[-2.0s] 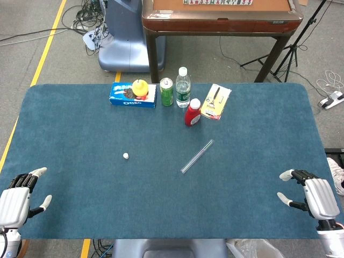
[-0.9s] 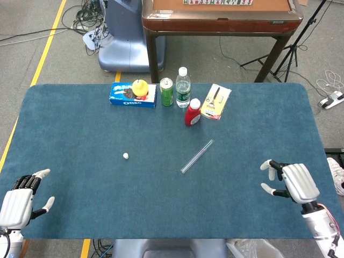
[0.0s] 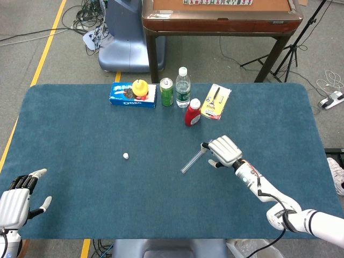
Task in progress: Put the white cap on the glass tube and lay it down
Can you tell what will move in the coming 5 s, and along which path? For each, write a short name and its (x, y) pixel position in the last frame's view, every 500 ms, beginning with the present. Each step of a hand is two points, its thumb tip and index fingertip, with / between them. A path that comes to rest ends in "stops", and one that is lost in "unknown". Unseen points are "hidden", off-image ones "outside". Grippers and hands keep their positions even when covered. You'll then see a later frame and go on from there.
glass tube: (197, 156) (197, 156) (197, 156) (197, 156) (198, 155) (200, 151) (202, 148) (207, 140) (219, 140) (226, 142) (227, 144)
left robot hand: (50, 198)/(45, 170) (48, 198)/(44, 171) (49, 198)/(43, 171) (48, 198)/(42, 171) (47, 198)/(42, 171) (48, 198)/(43, 171) (49, 198)/(44, 170) (52, 195)/(48, 168) (66, 185)/(67, 158) (99, 164)/(107, 141) (120, 155)/(128, 138)
right robot hand: (210, 161)/(203, 151) (204, 160)/(198, 150) (199, 161)/(193, 154) (197, 161)/(193, 155) (198, 159)/(195, 154) (198, 156)/(195, 150) (199, 153)/(197, 147) (202, 145)/(199, 138) (210, 145)/(209, 137) (216, 147)/(216, 139) (218, 149)/(217, 141)

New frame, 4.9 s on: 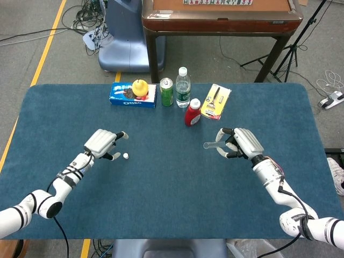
glass tube: (227, 144) (226, 146) (228, 147) (228, 148) (228, 148) (228, 149) (228, 149) (219, 147) (199, 145) (189, 144) (183, 144)
small white cap: (126, 156) (126, 156) (126, 156) (126, 156) (126, 156) (126, 156) (126, 155) (120, 144) (124, 133) (138, 136) (150, 142)
left robot hand: (119, 154)/(127, 137) (127, 157)/(132, 143) (126, 160)/(131, 148) (126, 159)/(128, 150) (126, 160)/(128, 152) (126, 159)/(127, 152) (126, 158)/(127, 152) (120, 147)/(120, 140) (123, 137)/(123, 129) (137, 140)/(137, 132) (148, 146)/(149, 138)
right robot hand: (218, 148)/(217, 141) (218, 150)/(217, 142) (219, 152)/(218, 144) (219, 153)/(219, 145) (219, 153)/(218, 145) (219, 153)/(218, 145) (219, 153)/(218, 146) (210, 151)/(209, 144) (189, 150)/(188, 142) (178, 148)/(177, 140) (172, 148)/(171, 141)

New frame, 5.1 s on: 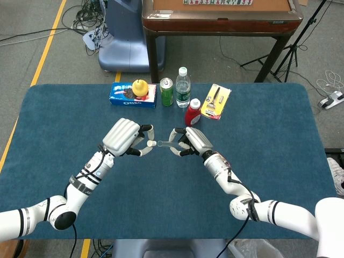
glass tube: (182, 145) (181, 146) (181, 146) (180, 144) (180, 143) (178, 145) (184, 147) (178, 155) (173, 161) (174, 166) (174, 166)
small white cap: (152, 144) (155, 144) (156, 145) (156, 146) (156, 144) (153, 141) (159, 149) (154, 161) (151, 168) (152, 173) (152, 173)
left robot hand: (150, 147)/(152, 139) (154, 149)/(155, 140) (155, 149)/(156, 141) (156, 150)/(156, 141) (155, 148)/(156, 140) (151, 146)/(159, 124) (134, 142)/(139, 107) (119, 141)/(121, 107) (114, 142)/(115, 108) (101, 144)/(101, 111) (66, 161)/(65, 135)
right robot hand: (171, 148)/(170, 141) (170, 149)/(169, 142) (169, 149)/(168, 142) (168, 148)/(167, 141) (167, 147)/(165, 140) (168, 147)/(168, 140) (178, 151)/(177, 144) (174, 160)/(172, 154) (172, 163)/(170, 153) (194, 159)/(190, 138) (251, 162)/(252, 154)

